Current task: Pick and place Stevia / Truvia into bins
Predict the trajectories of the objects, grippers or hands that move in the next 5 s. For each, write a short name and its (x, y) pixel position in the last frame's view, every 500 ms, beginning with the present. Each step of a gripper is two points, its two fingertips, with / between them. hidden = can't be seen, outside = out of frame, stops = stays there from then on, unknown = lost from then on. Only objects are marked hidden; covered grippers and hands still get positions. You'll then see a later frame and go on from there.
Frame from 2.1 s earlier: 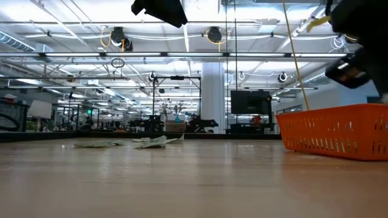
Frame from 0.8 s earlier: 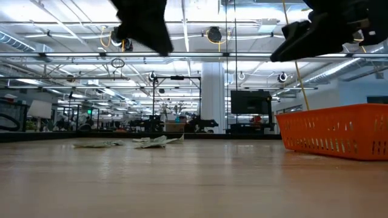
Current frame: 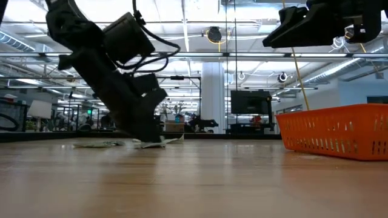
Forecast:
green and white sweetener packet: (153, 142) (161, 130) (212, 73) (287, 62) (301, 107) hidden hidden hidden hidden hidden hidden
green and white sweetener packet: (150, 145) (150, 145) (150, 145) (150, 145) (150, 145) (150, 145) (150, 145) (150, 145) (150, 145) (155, 145) (202, 105)
robot's left gripper: (155, 145)/(161, 145) (163, 140)/(164, 139) (220, 73)/(221, 72) (307, 59)/(309, 57) (307, 102)/(315, 97) (276, 70)/(283, 65) (188, 77)/(192, 76) (165, 115)/(169, 115) (151, 146)/(155, 148) (159, 146)/(163, 148) (211, 121)/(211, 120)
robot's right gripper: (272, 45)/(265, 44) (271, 44)/(265, 43) (293, 52)/(287, 55) (319, 59)/(311, 63) (321, 59)/(313, 63) (322, 65)/(314, 68) (316, 59)/(309, 64) (316, 59)/(308, 63) (316, 59)/(308, 63) (314, 55)/(307, 60) (313, 53)/(306, 58)

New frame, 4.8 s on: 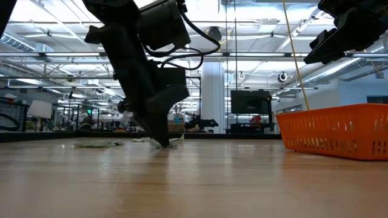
green and white sweetener packet: (162, 144) (261, 47) (303, 70) (308, 109) hidden hidden hidden hidden hidden hidden hidden
green and white sweetener packet: (92, 145) (92, 145) (92, 145) (92, 145) (92, 145) (92, 145) (92, 145) (92, 145) (161, 95) (229, 45) (302, 70)
robot's left gripper: (168, 145)/(168, 145) (264, 42)/(264, 42) (310, 64)/(310, 64) (309, 104)/(309, 104) (297, 99)/(307, 94) (199, 66)/(204, 63) (109, 101)/(110, 102) (88, 140)/(90, 143) (96, 153)/(97, 154) (222, 65)/(222, 65) (315, 42)/(315, 42)
robot's right gripper: (314, 55)/(307, 60) (310, 50)/(302, 55) (293, 46)/(289, 50) (293, 46)/(290, 48) (293, 46)/(290, 48) (296, 53)/(292, 55) (298, 58)/(295, 60) (298, 58)/(295, 60) (298, 58)/(294, 60) (294, 50)/(291, 52) (293, 45)/(289, 47)

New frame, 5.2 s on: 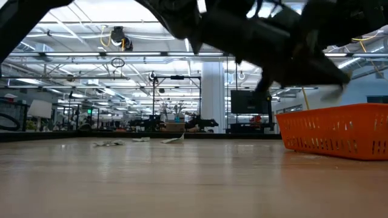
sweetener packet with bent corner: (173, 140) (173, 140) (173, 140) (173, 140) (173, 140) (173, 140) (177, 139) (224, 124) (272, 108) (307, 97) hidden
robot's left gripper: (348, 74)/(348, 74) (345, 74)/(353, 67) (242, 19)/(245, 13) outside outside outside outside outside stops
robot's right gripper: (293, 45)/(289, 47) (293, 46)/(289, 48) (291, 37)/(286, 41) (245, 40)/(240, 45) (186, 98)/(188, 99) (171, 135)/(175, 134) (176, 144)/(180, 143) (171, 115)/(171, 115) (237, 78)/(237, 78) (318, 101)/(316, 101) (319, 97)/(309, 98)

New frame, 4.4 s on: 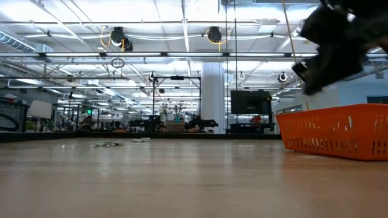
pale sweetener packet: (141, 140) (141, 140) (141, 140) (141, 140) (142, 140) (142, 140) (143, 140) (148, 140) (158, 141) (159, 142) (165, 139)
robot's left gripper: outside outside (176, 14)/(179, 12) (154, 86)/(158, 86) (140, 132)/(144, 132) (139, 139)/(143, 138) (139, 145)/(144, 144) (138, 149)/(139, 149) (190, 113)/(190, 113) (175, 112)/(180, 112) (164, 127)/(172, 126)
robot's right gripper: (301, 89)/(300, 89) (321, 102)/(314, 103) (298, 53)/(287, 57) (294, 42)/(284, 45) (295, 42)/(284, 45) (294, 41)/(283, 43) stops

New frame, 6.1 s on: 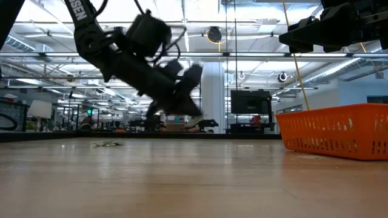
pale sweetener packet: (194, 122) (270, 83) hidden hidden hidden hidden hidden hidden hidden hidden hidden
crinkled sweetener packet: (109, 144) (109, 144) (109, 144) (109, 144) (109, 144) (109, 144) (109, 144) (109, 144) (109, 144) (112, 143) (149, 128)
robot's left gripper: (202, 116)/(202, 116) (277, 73)/(277, 73) (315, 90)/(319, 87) (296, 86)/(305, 79) (183, 88)/(188, 87) (99, 108)/(100, 111) (94, 111)/(97, 112) (114, 135)/(118, 134) (110, 138)/(115, 137) (108, 151)/(113, 154) (153, 127)/(153, 127)
robot's right gripper: (291, 36)/(281, 38) (288, 25)/(279, 29) (285, 45)/(279, 46) (309, 23)/(297, 28) (313, 35)/(301, 42) (313, 37)/(302, 45) (314, 39)/(302, 47) (314, 40)/(302, 46) (314, 40)/(302, 45) (314, 40)/(302, 45) (313, 36)/(301, 41)

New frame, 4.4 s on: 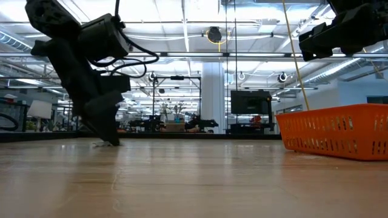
crinkled sweetener packet: (108, 144) (128, 139) (232, 83) (285, 107) hidden hidden hidden hidden hidden hidden hidden
robot's left gripper: (108, 150)/(114, 153) (132, 143)/(133, 142) (234, 82)/(237, 80) (307, 110)/(311, 109) (300, 81)/(313, 76) (193, 19)/(197, 10) (131, 25)/(134, 20) (121, 43)/(119, 33) (114, 56)/(110, 47) (107, 61)/(104, 53) (106, 67)/(104, 60)
robot's right gripper: (314, 40)/(302, 45) (313, 38)/(301, 43) (309, 24)/(297, 29) (309, 25)/(298, 31) (310, 27)/(298, 32) (319, 18)/(307, 25) outside/(332, 5) (343, 11)/(330, 19) (341, 37)/(327, 42) (344, 44)/(331, 49) (339, 17)/(326, 25)

